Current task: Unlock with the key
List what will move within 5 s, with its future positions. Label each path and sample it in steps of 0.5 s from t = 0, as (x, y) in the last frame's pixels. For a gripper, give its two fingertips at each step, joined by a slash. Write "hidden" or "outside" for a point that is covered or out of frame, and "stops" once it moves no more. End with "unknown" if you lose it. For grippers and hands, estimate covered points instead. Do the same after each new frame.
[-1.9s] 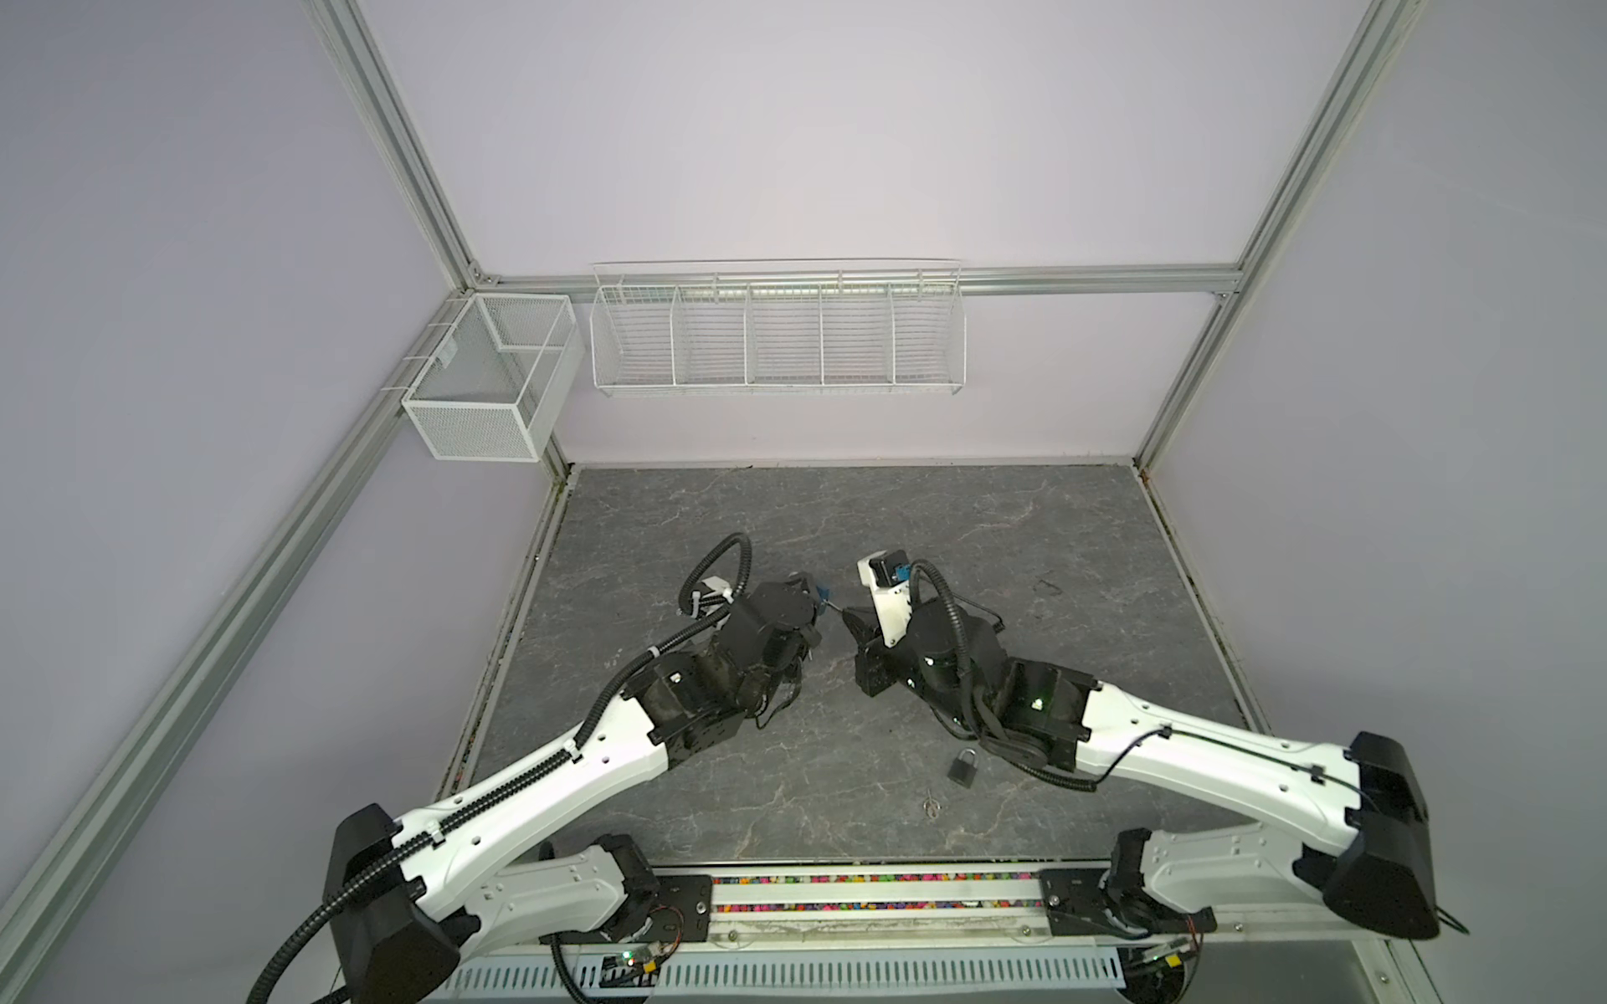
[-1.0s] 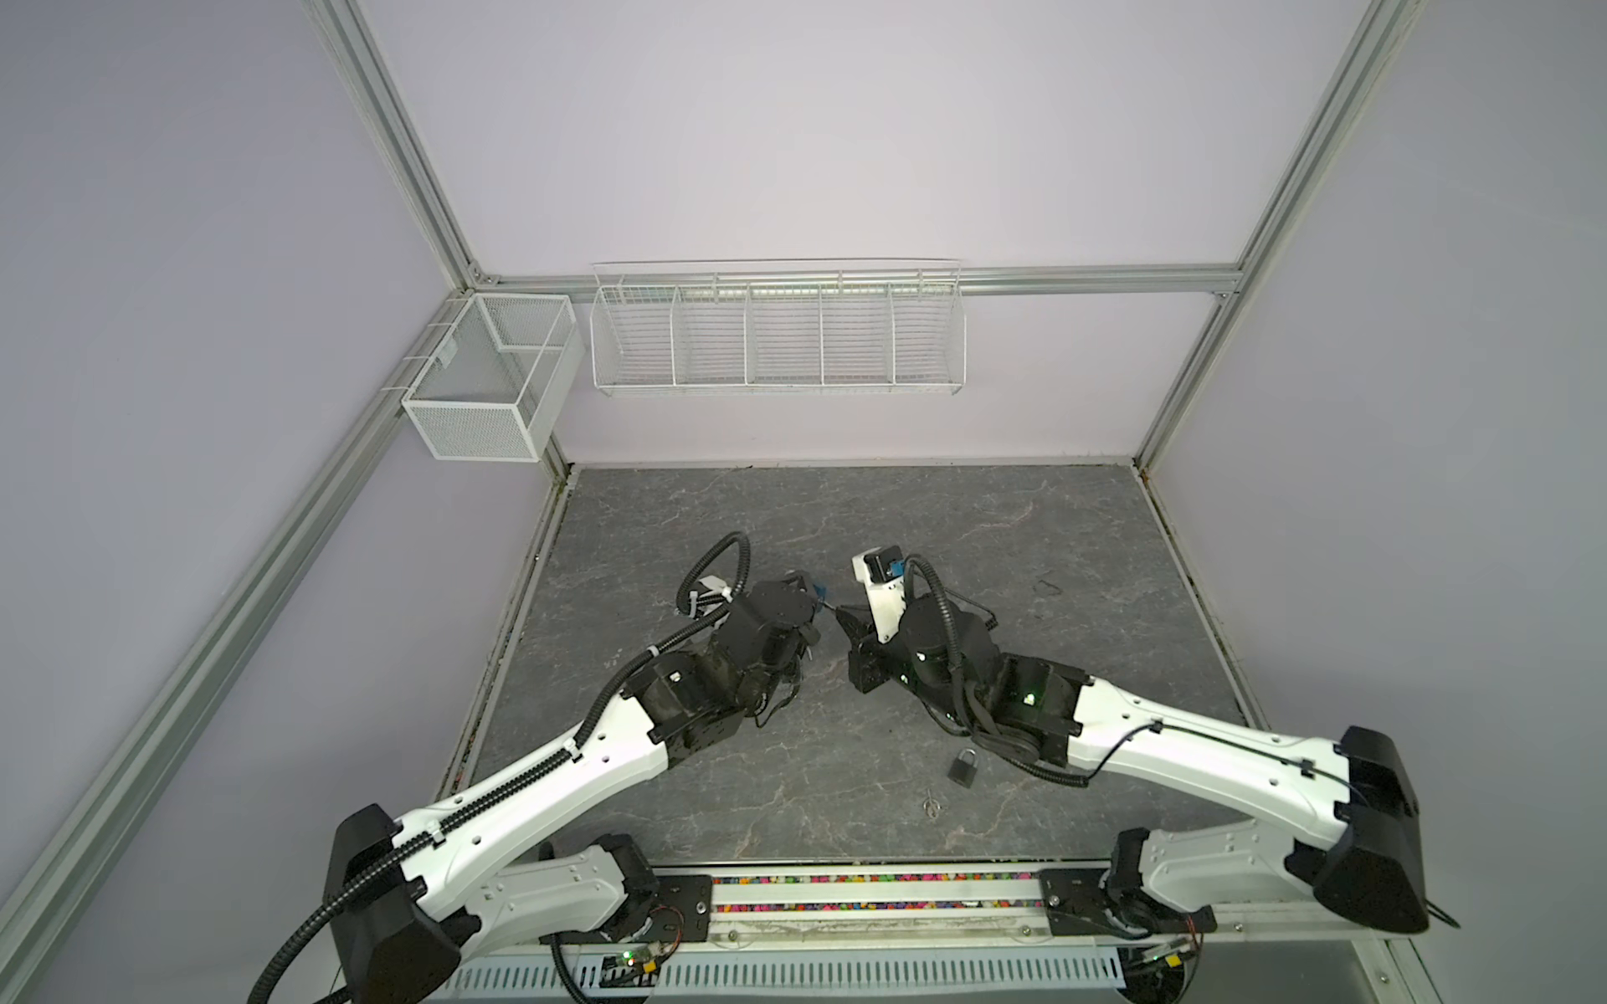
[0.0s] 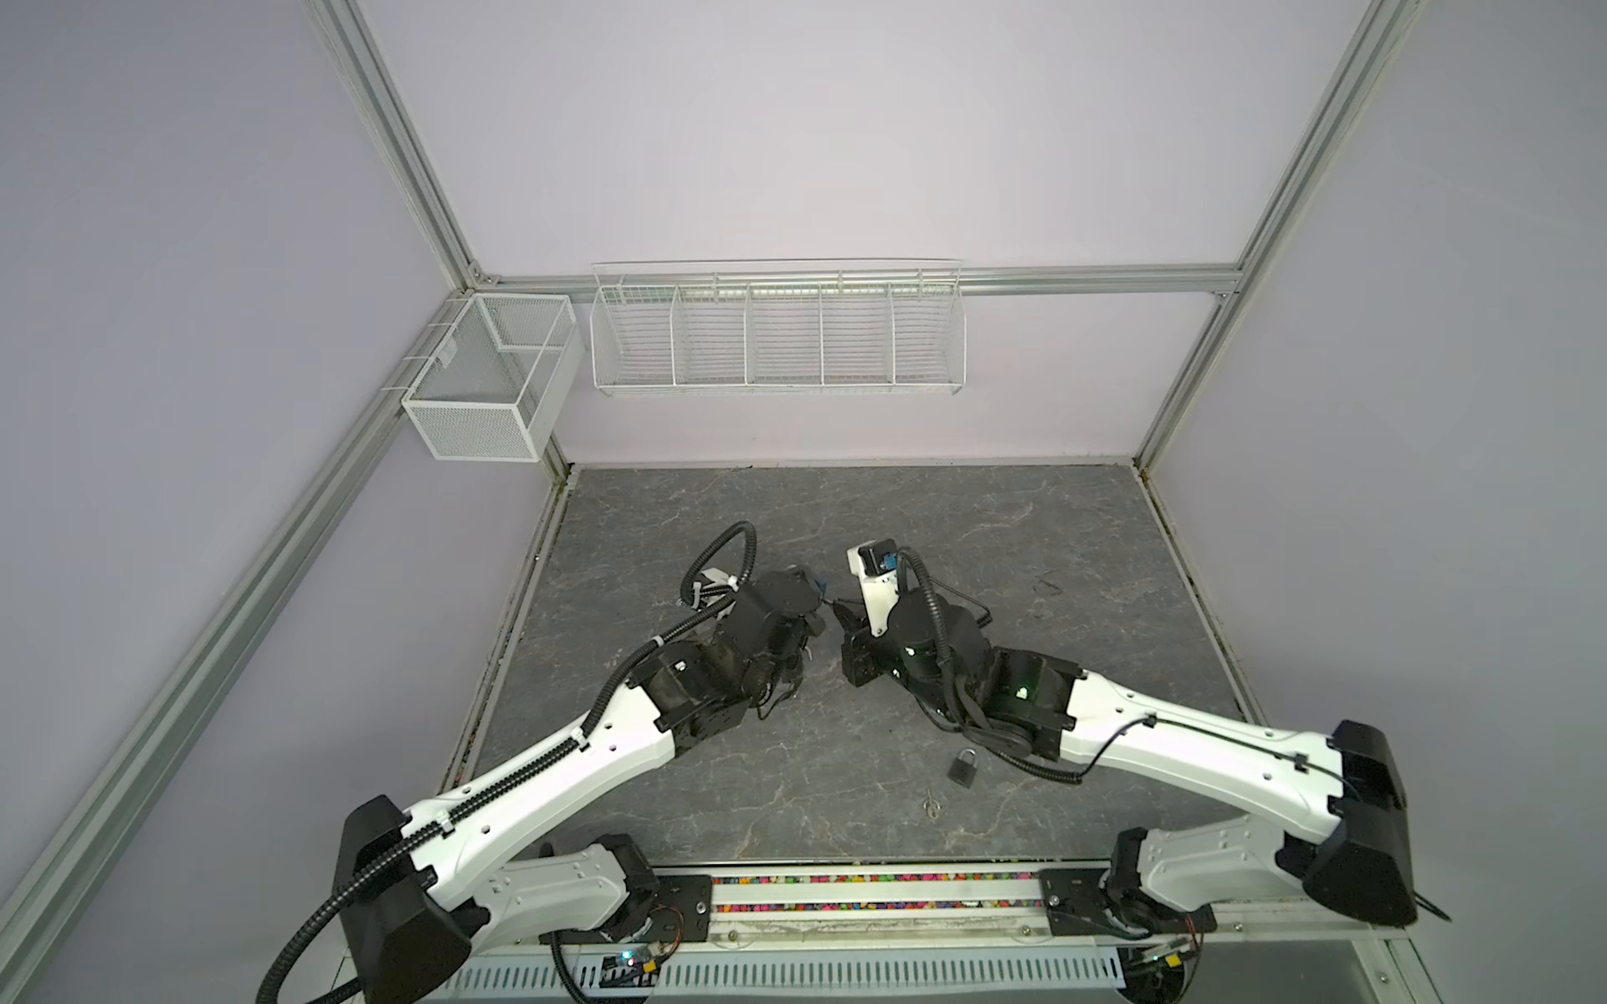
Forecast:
blue padlock: (811, 585) (808, 585) hidden hidden (979, 735) stops
small silver key: (831, 602) (826, 602) hidden hidden (909, 622) (910, 613) (911, 602) (913, 597) (912, 593) (911, 592) (933, 595)
robot's left gripper: (802, 596)/(808, 574) (799, 594)/(803, 571) (806, 587)/(807, 583) (793, 616)/(799, 598) (844, 610)/(859, 594) (891, 599)/(907, 589) (903, 592)/(909, 589) stops
robot's right gripper: (834, 606)/(836, 605) (827, 608)/(829, 607) (818, 606)/(820, 605) (902, 614)/(904, 614) (919, 627)/(920, 627) (914, 615)/(914, 615) (917, 601)/(918, 602) stops

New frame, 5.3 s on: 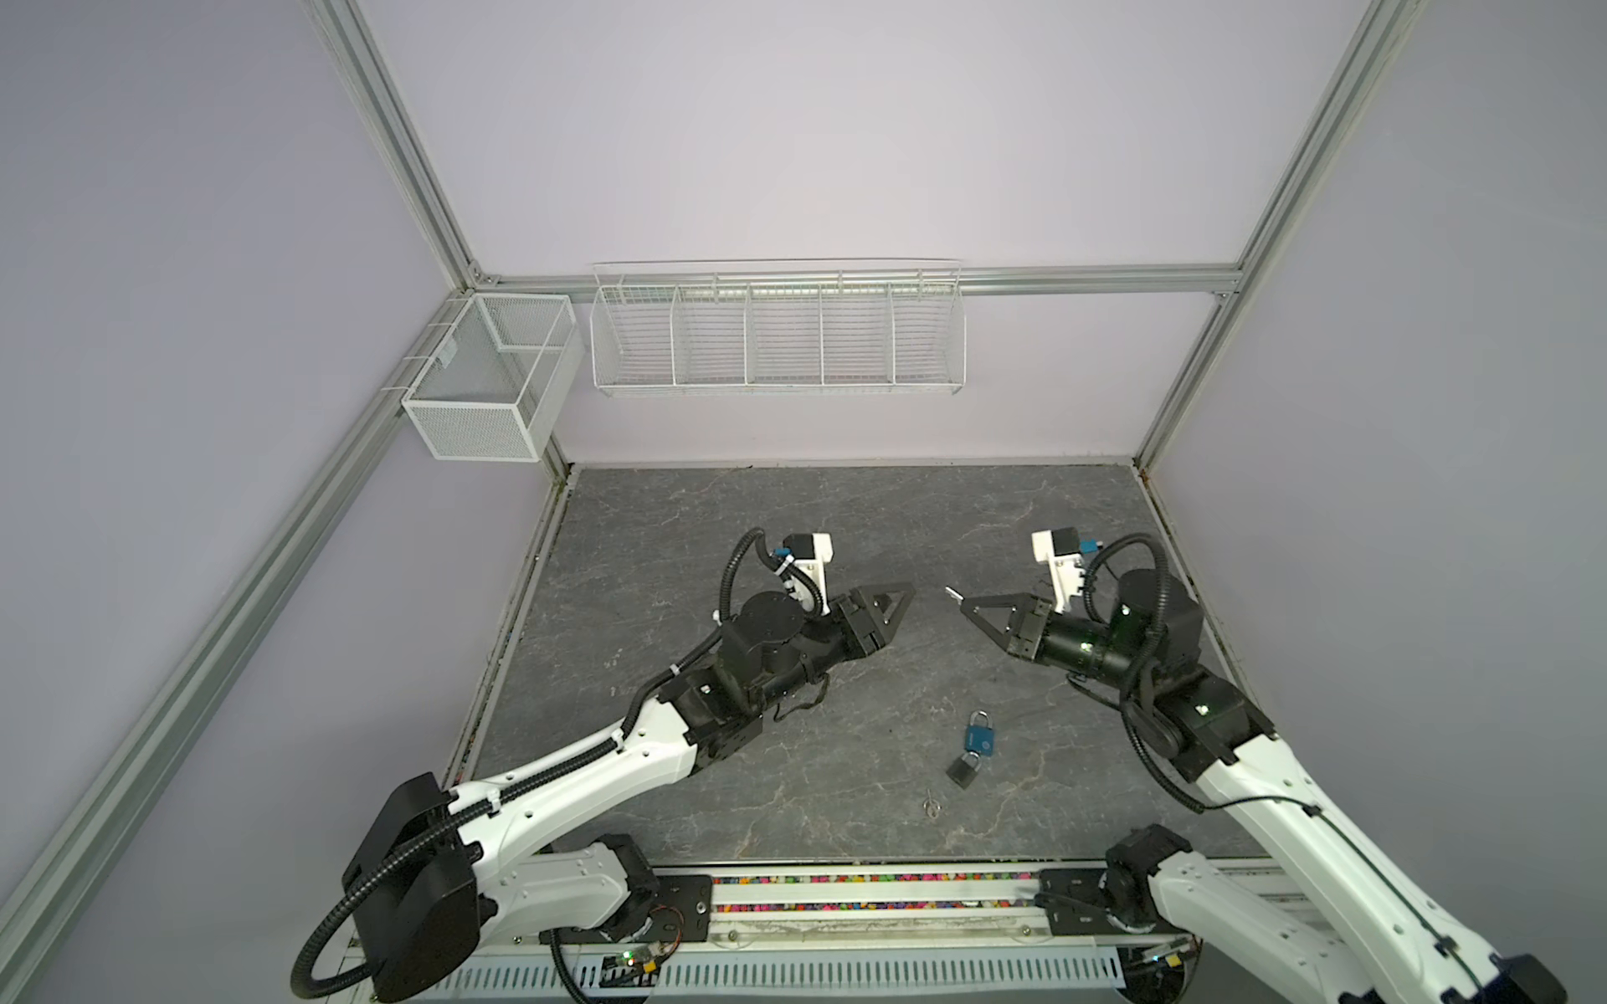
blue padlock: (979, 735) (979, 735) (980, 736) (982, 738) (981, 738) (979, 738) hidden hidden (879, 648) stops
small silver key: (957, 597) (1045, 655) (1065, 674) (1073, 684) (1074, 685) (1072, 685) (1038, 684) (974, 683) (916, 666) (898, 657) (893, 652)
robot's left gripper: (889, 598)/(912, 590) (942, 678)/(984, 681) (954, 731)/(995, 745) (967, 726)/(1006, 740) (963, 729)/(996, 741) (960, 733)/(991, 745) (953, 724)/(978, 730) (892, 644)/(911, 629) (874, 655)/(885, 634) stops
robot's right gripper: (961, 605)/(962, 606) (1048, 658)/(1050, 659) (1069, 680)/(1070, 682) (1070, 685)/(1072, 687) (1069, 686)/(1071, 688) (1069, 687)/(1071, 689) (1068, 686)/(1070, 688) (989, 685)/(991, 686) (910, 673)/(912, 673) (903, 661)/(906, 661) (898, 657)/(900, 657)

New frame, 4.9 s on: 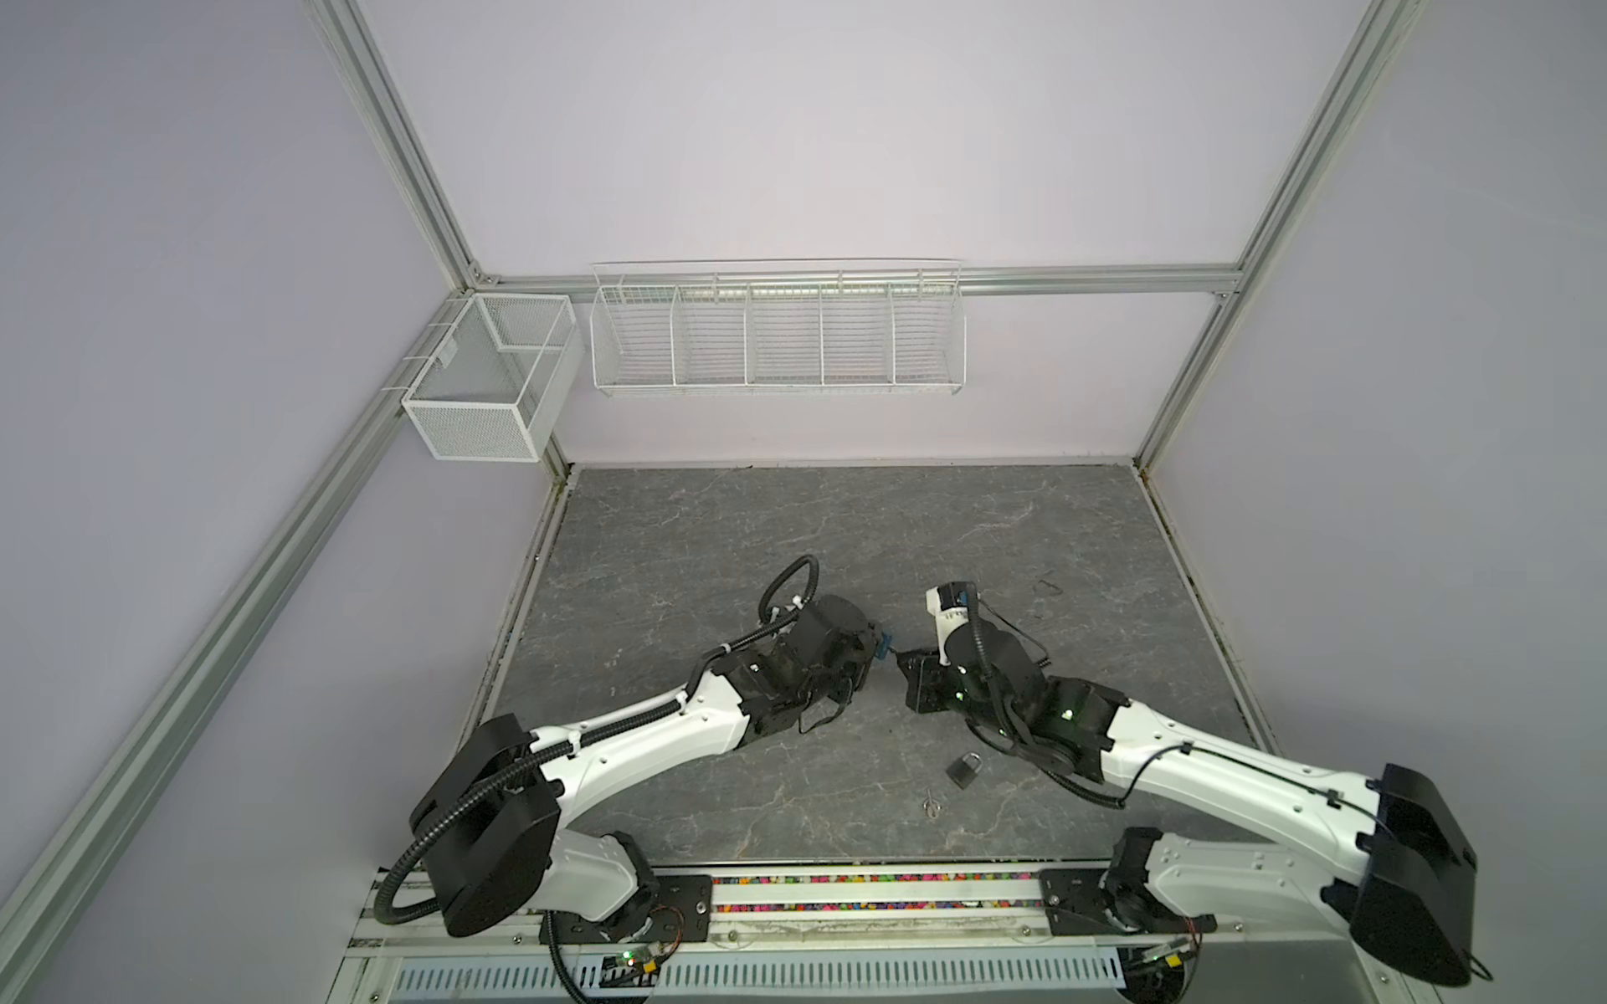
blue padlock: (876, 640) (869, 638) (874, 637) (873, 627) (871, 619) (869, 610) (865, 591) stops
small silver key: (894, 653) (887, 650) (888, 647) (885, 639) (883, 633) (881, 627) (882, 612) stops
robot's left gripper: (869, 650)/(877, 628) (863, 647)/(871, 625) (869, 646)/(879, 625) (869, 643)/(879, 622) (865, 627)/(875, 607) (868, 625)/(878, 605) (875, 607)/(877, 603) (847, 620)/(860, 599) (855, 589)/(867, 579) (860, 574)/(864, 571) (861, 573)/(865, 570)
robot's right gripper: (899, 658)/(901, 658) (890, 656)/(892, 656) (892, 652)/(895, 652) (888, 650)/(891, 650) (883, 635)/(885, 635) (884, 634)/(886, 635) (881, 613)/(883, 613) stops

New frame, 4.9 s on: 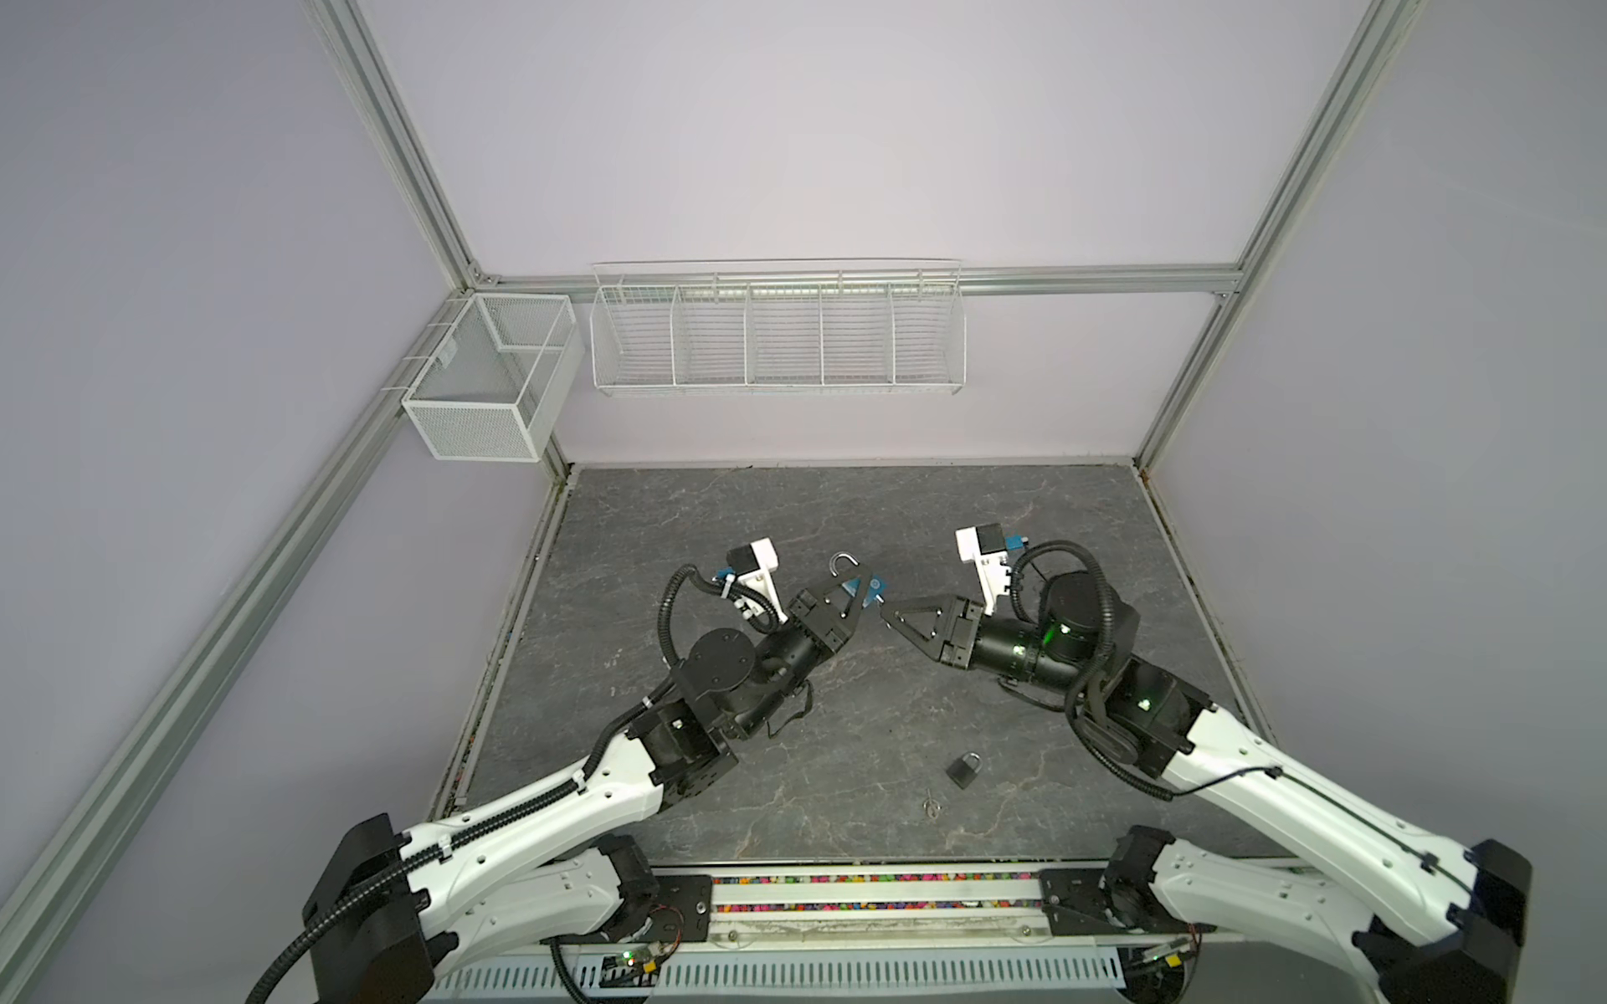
robot's right gripper: (881, 610)/(887, 612) (882, 612)/(887, 614) (879, 606)/(880, 607) (875, 604)/(876, 604) (876, 597)/(876, 597) (864, 594)/(865, 595) (868, 597)/(876, 599) (870, 589)/(873, 590) (870, 589)/(870, 589) (861, 582)/(861, 583) (862, 578)/(862, 578)

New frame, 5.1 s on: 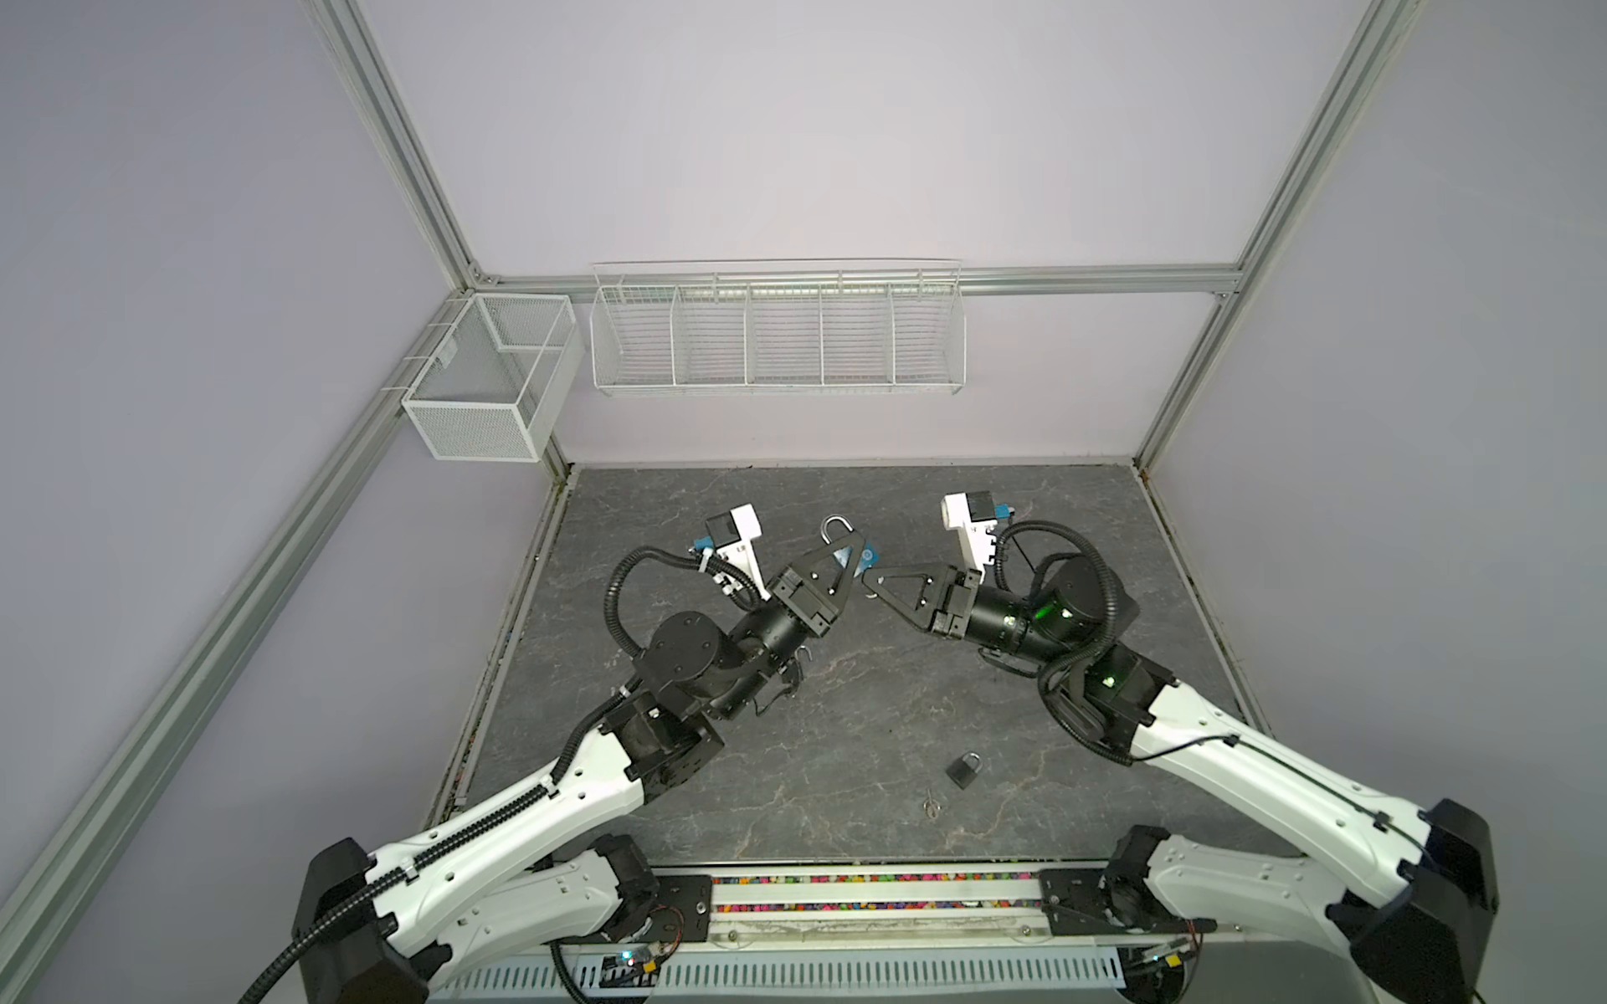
blue padlock: (851, 550) (851, 547) (859, 535) (841, 527) (841, 525) (841, 522) (839, 518) (846, 527) (844, 526) (837, 517) (841, 497)
small silver key: (866, 575) (869, 577) (876, 565) (866, 552) (869, 550) (864, 545) (864, 541) (869, 550) (866, 551) (854, 540) (856, 522)
robot's left gripper: (858, 543)/(861, 541) (858, 541)/(860, 542) (865, 524)/(867, 526) (847, 518)/(849, 516) (849, 518)/(851, 515) (849, 516)/(850, 513) (850, 517)/(852, 514) (856, 523)/(858, 520) (851, 521)/(854, 518) (846, 509)/(847, 509) (853, 487)/(853, 489)
robot's right gripper: (864, 574)/(864, 575) (866, 573)/(866, 573) (875, 560)/(874, 560) (896, 553)/(894, 552) (872, 560)/(874, 559) (861, 554)/(863, 554) (862, 552)/(862, 552) (861, 550)/(863, 551) (861, 549)/(861, 550) (855, 537)/(855, 537) (860, 517)/(860, 518)

